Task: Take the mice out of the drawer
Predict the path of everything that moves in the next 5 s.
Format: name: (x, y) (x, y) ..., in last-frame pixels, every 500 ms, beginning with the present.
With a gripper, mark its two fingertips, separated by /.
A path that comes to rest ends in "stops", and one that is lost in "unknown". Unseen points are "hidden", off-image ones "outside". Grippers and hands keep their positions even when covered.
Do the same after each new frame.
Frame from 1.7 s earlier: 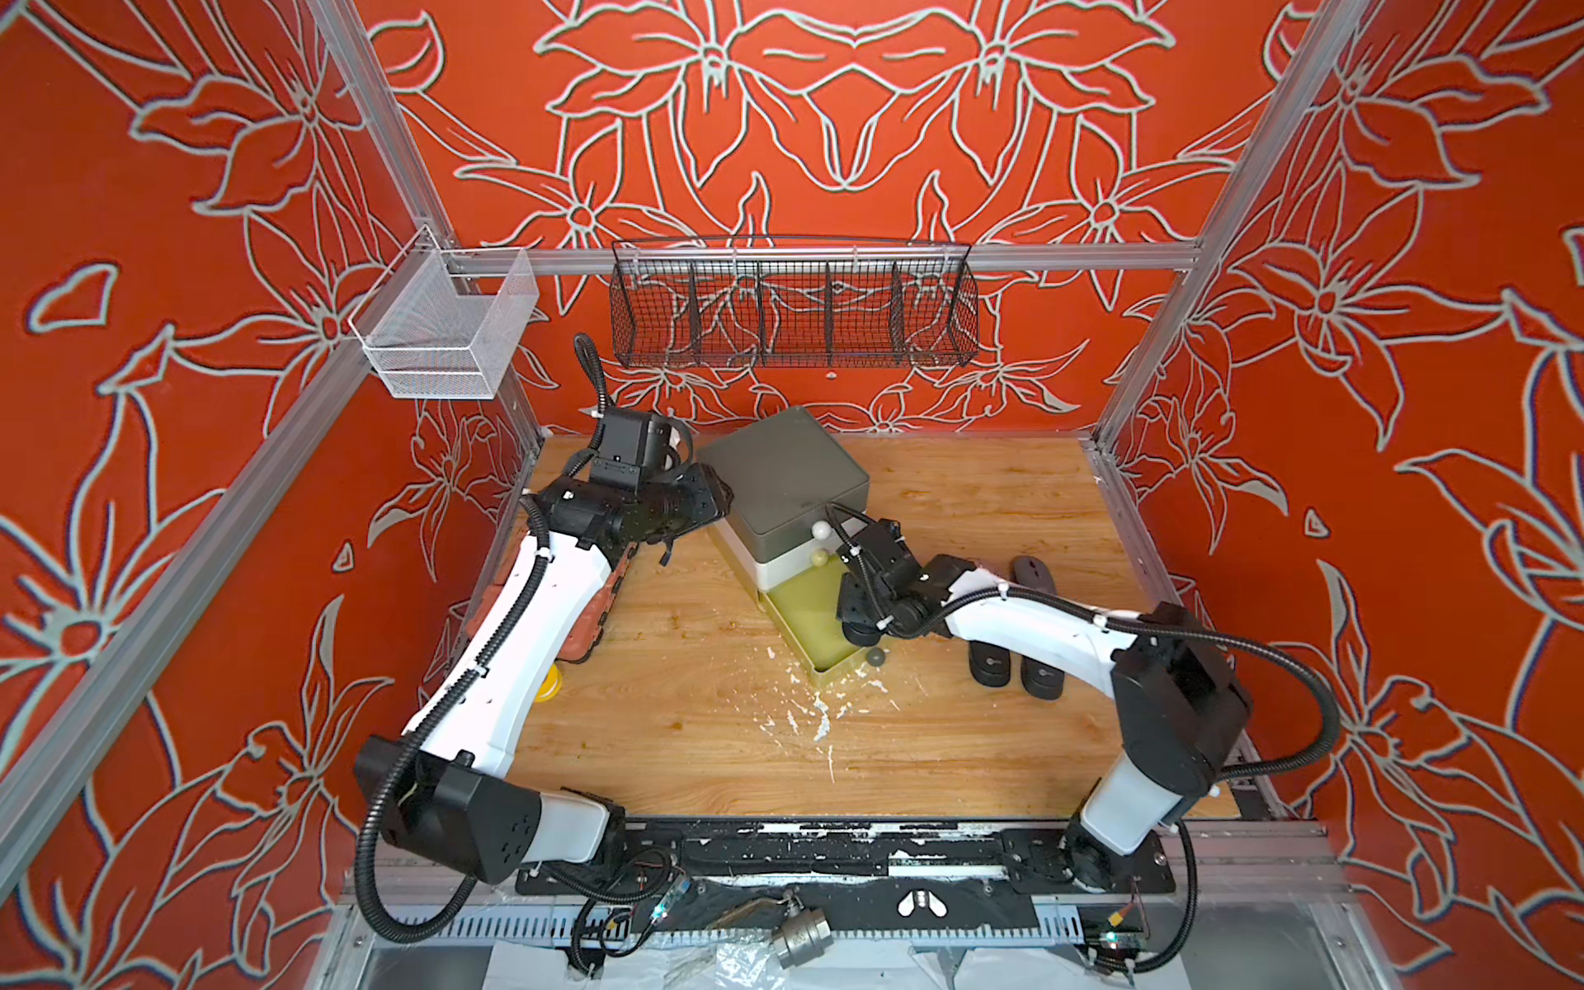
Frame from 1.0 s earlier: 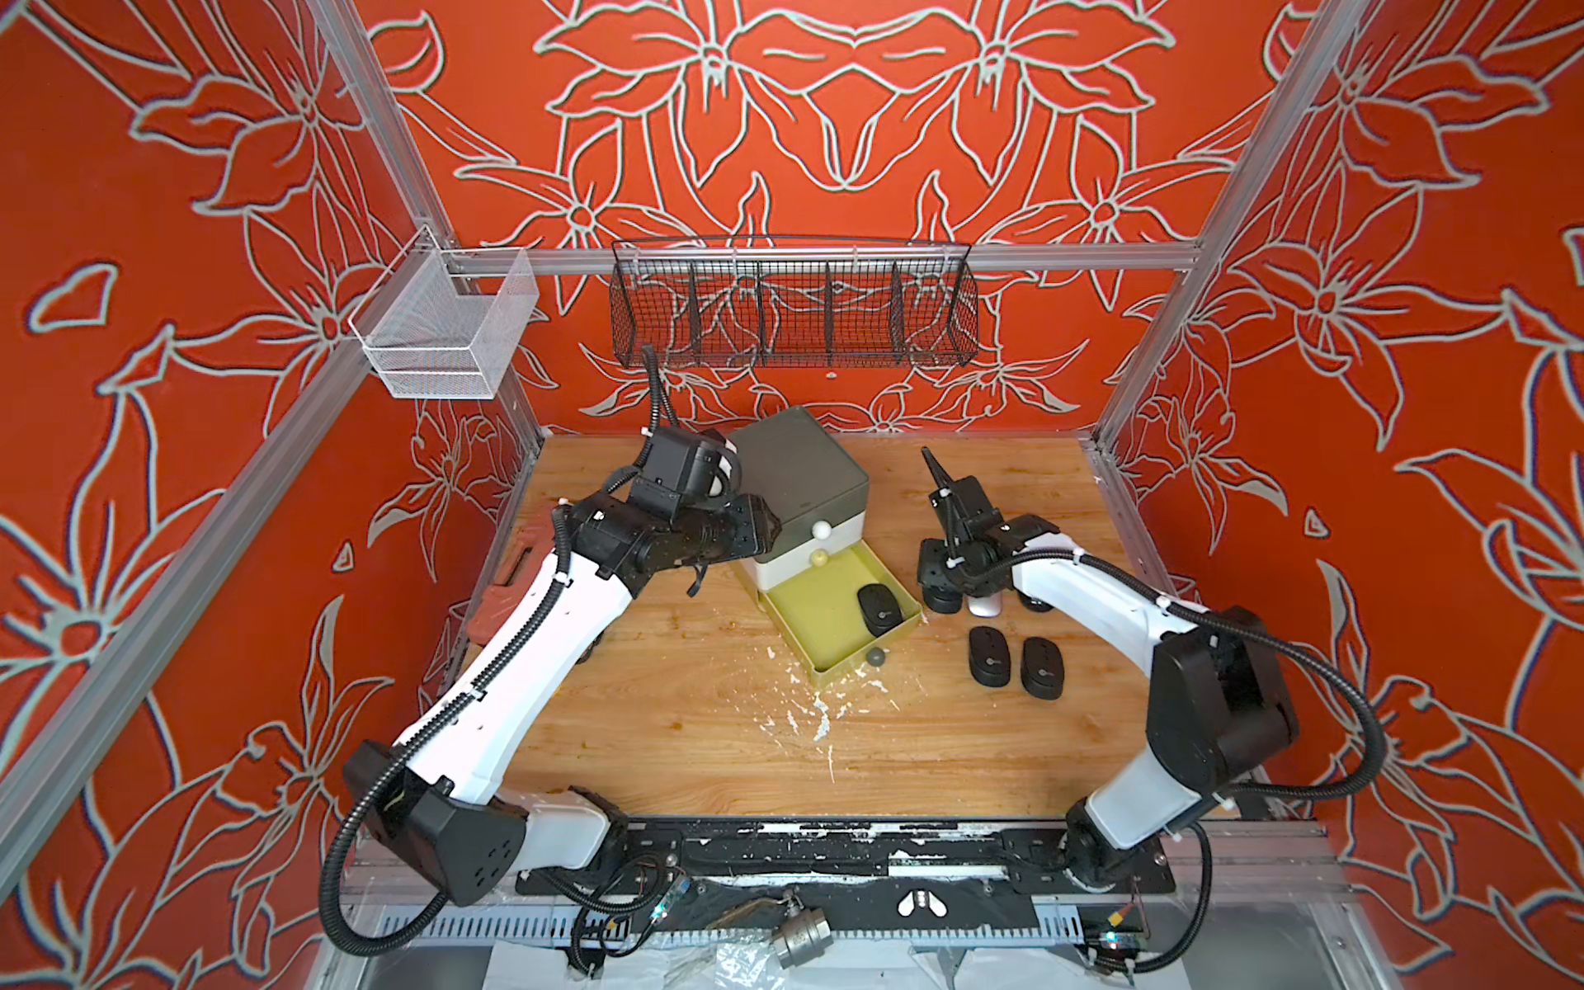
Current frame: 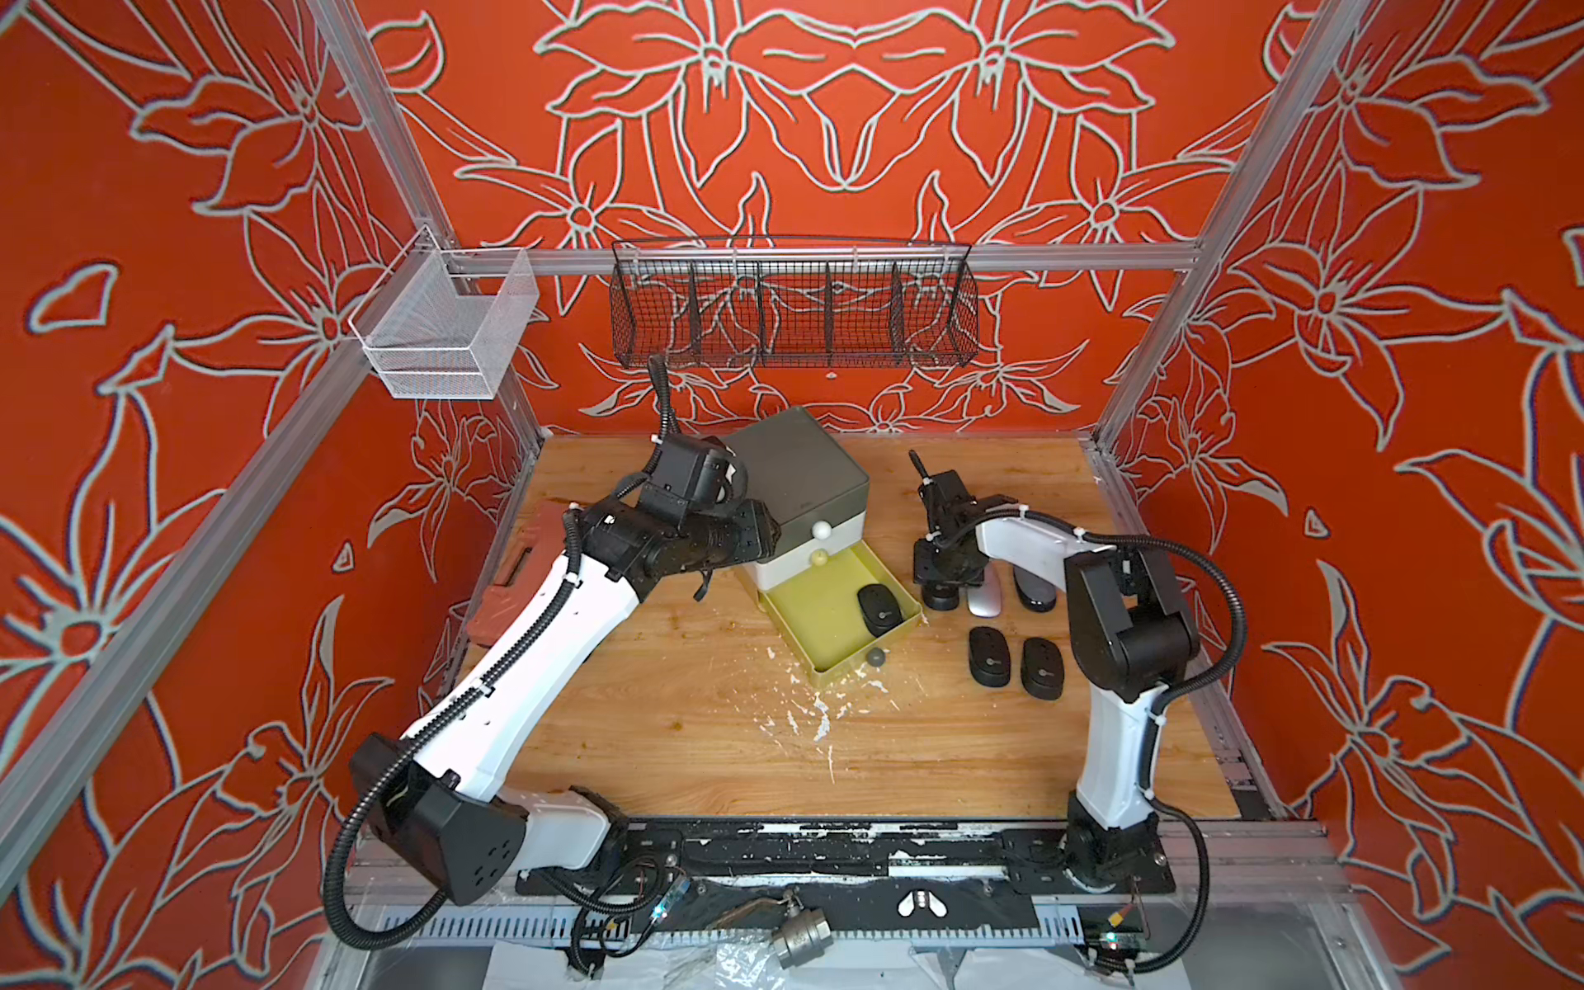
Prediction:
black computer mouse: (879, 606) (879, 606) (879, 606) (879, 606) (878, 606) (871, 608) (856, 611) stops
right gripper: (918, 584)/(960, 584) (920, 573)/(960, 573) (904, 574)/(937, 577) (880, 590)/(909, 595) (863, 606)/(894, 610) (855, 608)/(888, 609) (837, 611)/(874, 616) (835, 607)/(873, 615) stops

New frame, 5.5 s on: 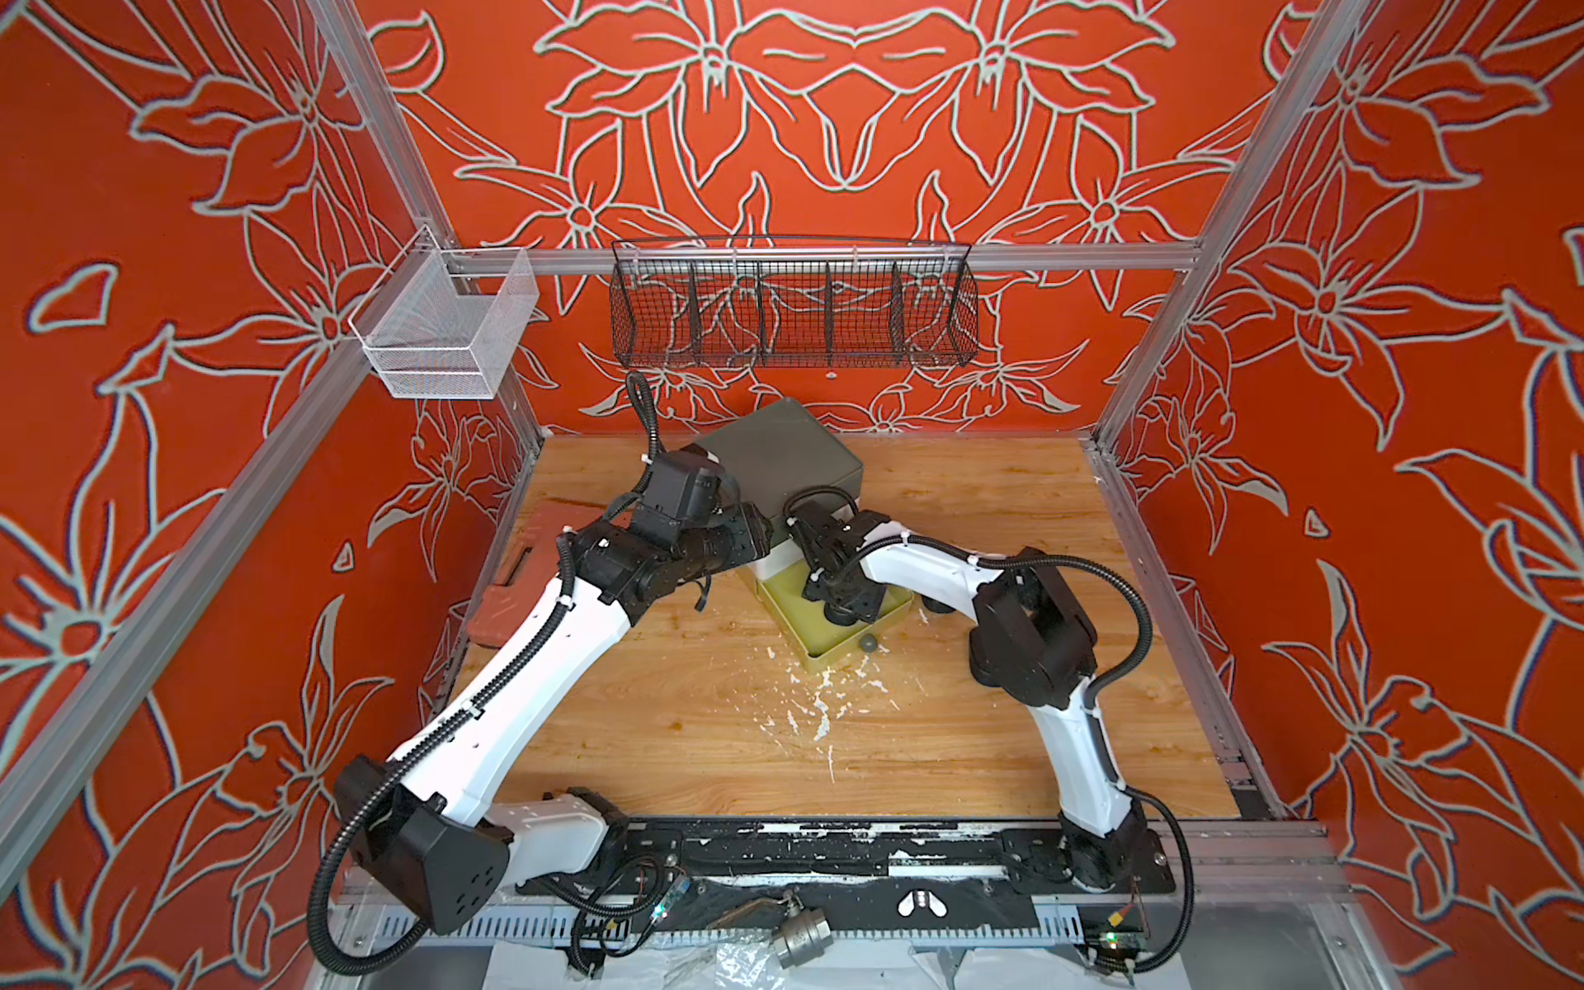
black computer mouse: (841, 599) (849, 598) (857, 597) (887, 611) (918, 628) (928, 637) (938, 646) stops
left gripper: (767, 544)/(765, 522) (767, 544)/(765, 522) (767, 544)/(765, 522) (781, 557)/(780, 535) (794, 569)/(794, 546) (794, 566)/(794, 544) (793, 564)/(793, 542) (788, 555)/(788, 532) (768, 519)/(765, 497) (747, 484)/(743, 462) (734, 464)/(729, 441)
right gripper: (822, 596)/(861, 606) (831, 595)/(869, 605) (840, 594)/(877, 604) (869, 609)/(907, 618) (898, 626)/(937, 633) (908, 636)/(946, 641) (918, 645)/(955, 649) (922, 652)/(957, 655) (903, 646)/(930, 652) (885, 640)/(903, 648) (870, 631)/(882, 640)

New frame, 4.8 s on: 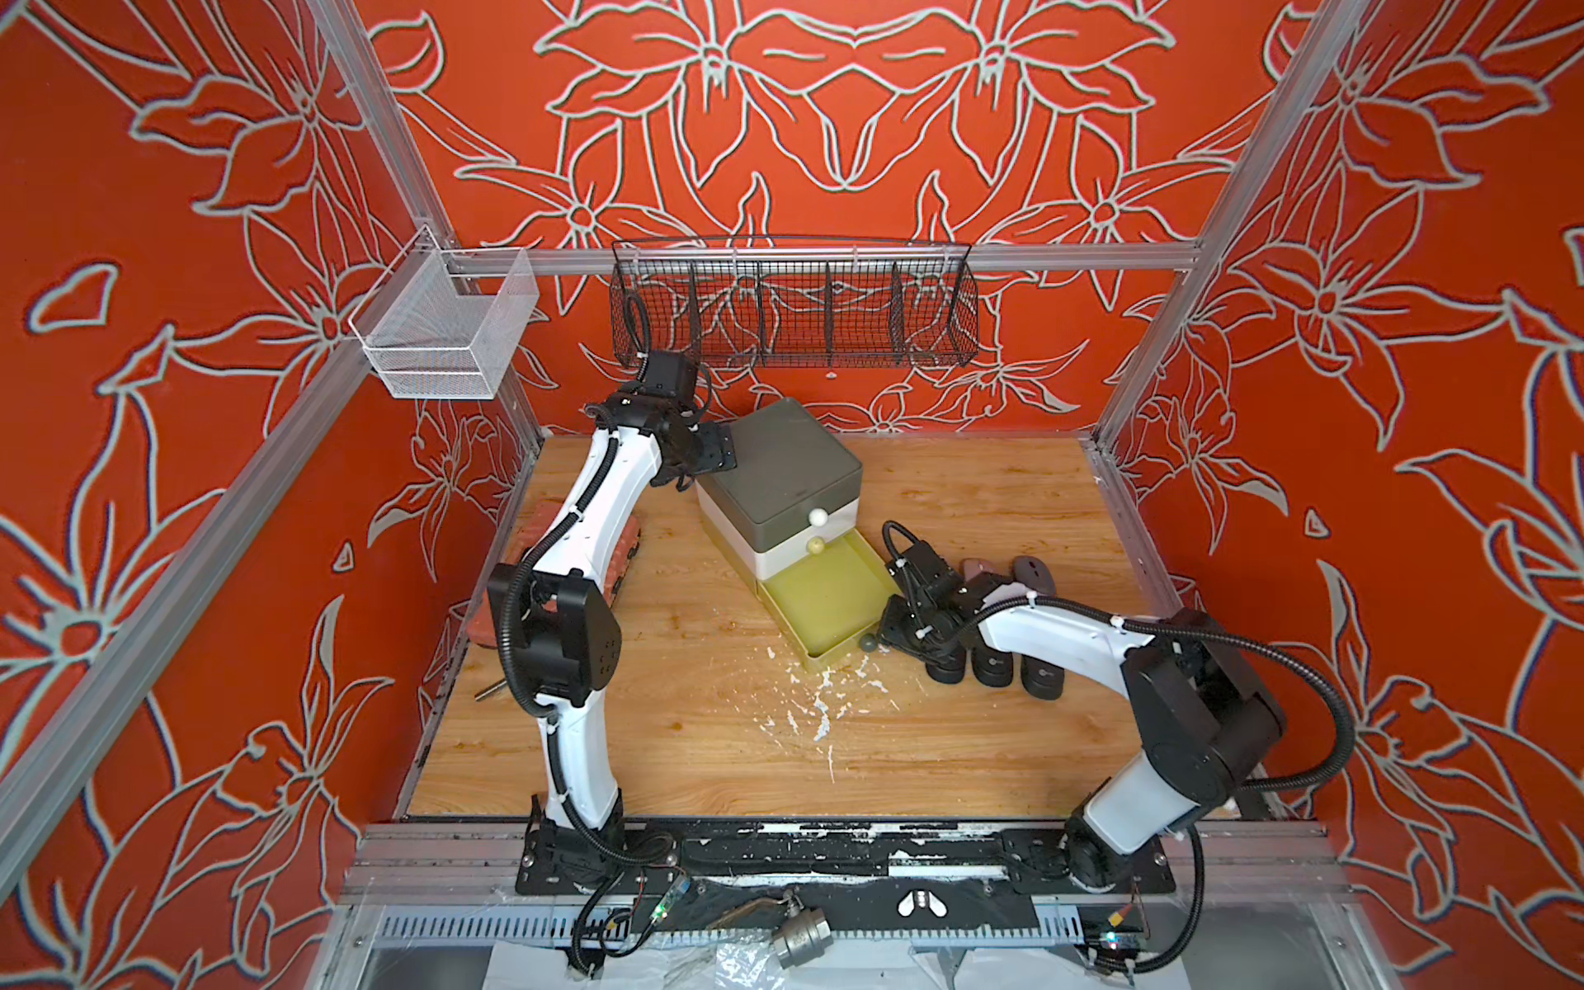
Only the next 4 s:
yellow drawer: (832, 596) (825, 586) (808, 568) (791, 548) stops
left gripper: (735, 463)/(730, 441) (733, 465)/(728, 443) (733, 465)/(728, 443) (735, 465)/(730, 443) (735, 465)/(730, 443) (719, 482)/(711, 452) (692, 525)/(681, 485) (684, 570)/(676, 535) (675, 615)/(672, 584)
right gripper: (874, 636)/(886, 646) (863, 624)/(876, 632) (841, 597)/(854, 605) (825, 574)/(837, 583) (823, 564)/(834, 573) (871, 552)/(886, 563) (950, 551)/(972, 562) (974, 574)/(996, 582) (998, 597)/(1020, 602)

